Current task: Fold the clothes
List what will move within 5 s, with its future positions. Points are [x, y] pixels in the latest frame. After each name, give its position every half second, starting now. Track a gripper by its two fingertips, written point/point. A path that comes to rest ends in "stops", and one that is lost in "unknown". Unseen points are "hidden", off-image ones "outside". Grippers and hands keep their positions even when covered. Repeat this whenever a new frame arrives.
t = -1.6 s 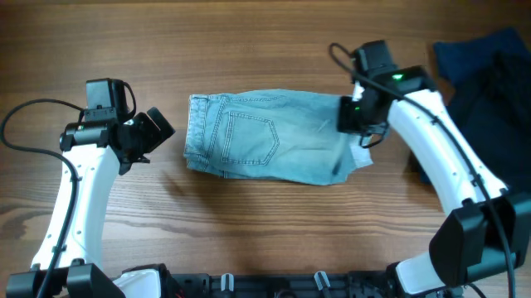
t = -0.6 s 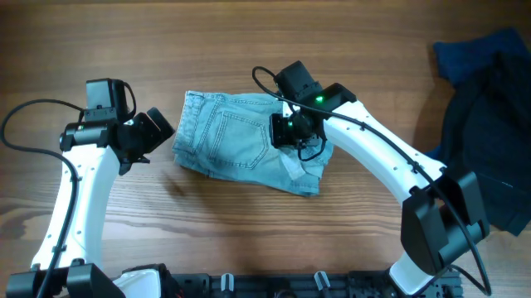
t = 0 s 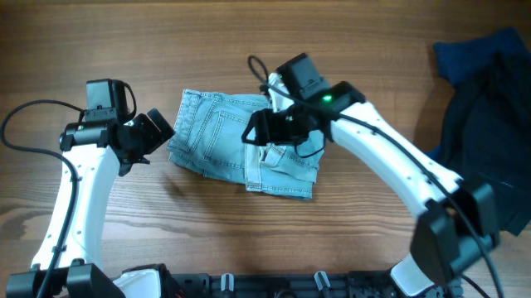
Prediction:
light blue denim shorts: [247, 142] [247, 142] [247, 142] [247, 142] [247, 143] [248, 144] [241, 150] stops
robot's right gripper: [245, 139]/[265, 138] [290, 122]/[313, 125] [272, 150]/[292, 151] [272, 141]/[291, 144] [279, 150]/[286, 151] [280, 152]/[281, 152] [257, 170]/[258, 170] [238, 171]/[246, 171] [263, 154]/[272, 154] [274, 178]/[274, 178] [253, 193]/[253, 193]

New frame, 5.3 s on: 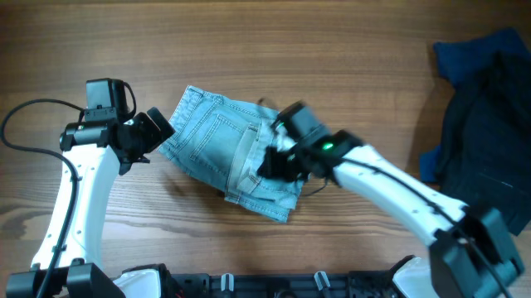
robot's right gripper: [258, 175]/[259, 175] [267, 142]/[269, 142] [272, 141]/[274, 142] [267, 156]/[271, 156] [266, 189]/[270, 191] [262, 175]/[267, 177] [267, 148]/[279, 153] [270, 144]/[275, 147] [289, 124]/[299, 127] [280, 170]/[280, 170] [263, 193]/[263, 193]

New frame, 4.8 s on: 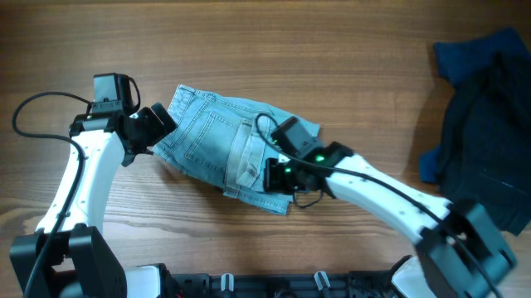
light blue denim shorts: [236, 148] [242, 146] [247, 143] [252, 141] [256, 139] [258, 138] [258, 138] [263, 137] [261, 137] [239, 140] [222, 144]
robot's left gripper: [137, 147]/[169, 123] [137, 148]/[169, 124] [142, 149]/[174, 125] [160, 152]/[190, 130] [166, 162]/[195, 140] [175, 164]/[203, 144] [182, 159]/[207, 139] [196, 153]/[213, 141] [202, 152]/[203, 151] [170, 166]/[171, 165] [155, 150]/[156, 149]
robot's right gripper: [265, 185]/[265, 185] [270, 197]/[270, 197] [307, 170]/[307, 170] [309, 169]/[309, 170] [306, 142]/[343, 146] [309, 145]/[346, 148] [309, 146]/[347, 150] [310, 148]/[347, 151] [313, 146]/[352, 150] [306, 134]/[344, 139] [298, 127]/[330, 131]

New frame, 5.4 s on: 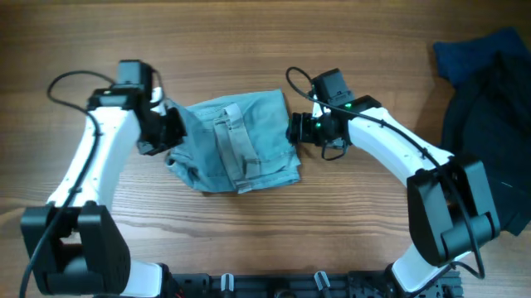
light blue denim shorts: [235, 143] [251, 145] [256, 145] [265, 149] [272, 151] [279, 153] [285, 155] [290, 157] [299, 158] [309, 159] [296, 158]
robot's left gripper: [179, 141]/[180, 140] [196, 136]/[198, 135] [218, 131]/[219, 131] [243, 132]/[245, 132] [247, 134]/[249, 133] [252, 136]/[253, 136] [262, 140]/[267, 140] [260, 145]/[261, 145] [261, 142]/[262, 142] [289, 146]/[295, 146] [260, 149]/[261, 149]
robot's right gripper: [287, 135]/[318, 138] [277, 143]/[307, 145] [268, 149]/[299, 150] [265, 151]/[296, 152] [290, 157]/[326, 161] [316, 136]/[353, 146] [327, 135]/[364, 146] [348, 131]/[384, 146] [346, 131]/[382, 145] [341, 132]/[377, 145] [344, 134]/[381, 147]

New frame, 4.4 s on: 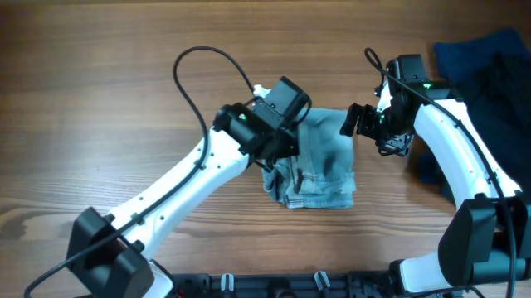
light blue denim shorts: [311, 159] [299, 158] [266, 156] [211, 153] [222, 153] [233, 154] [244, 154] stops
robot's left gripper: [282, 143]/[288, 143] [276, 151]/[277, 151] [197, 145]/[198, 145] [156, 137]/[157, 136] [202, 134]/[205, 133] [244, 132]/[254, 131] [250, 127]/[275, 123] [111, 133]/[151, 100] [107, 137]/[147, 103] stops
robot's right gripper: [342, 132]/[378, 145] [344, 134]/[380, 147] [345, 134]/[381, 147] [344, 132]/[380, 145] [341, 131]/[377, 145] [339, 131]/[375, 145] [327, 131]/[359, 141] [278, 136]/[305, 130] [247, 161]/[272, 148] [241, 162]/[267, 152] [235, 161]/[246, 157]

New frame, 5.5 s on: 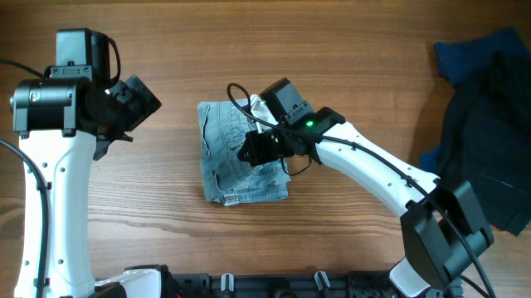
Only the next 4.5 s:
light blue denim shorts: [244, 154] [260, 149] [270, 147] [273, 147] [273, 147] [273, 147] [273, 148] [272, 151] [275, 153] [276, 153]
robot's left gripper: [110, 138]/[150, 105] [110, 138]/[150, 105] [110, 139]/[150, 107] [110, 140]/[150, 108] [106, 140]/[146, 108] [101, 139]/[142, 107] [101, 141]/[142, 109] [101, 144]/[142, 112] stops
robot's right gripper: [241, 156]/[241, 156] [277, 143]/[277, 143] [293, 141]/[294, 141] [296, 146]/[313, 143] [279, 128]/[313, 125] [211, 109]/[237, 102] [227, 123]/[230, 124] [232, 133]/[235, 134] [244, 125]/[252, 126] [254, 151]/[262, 150]

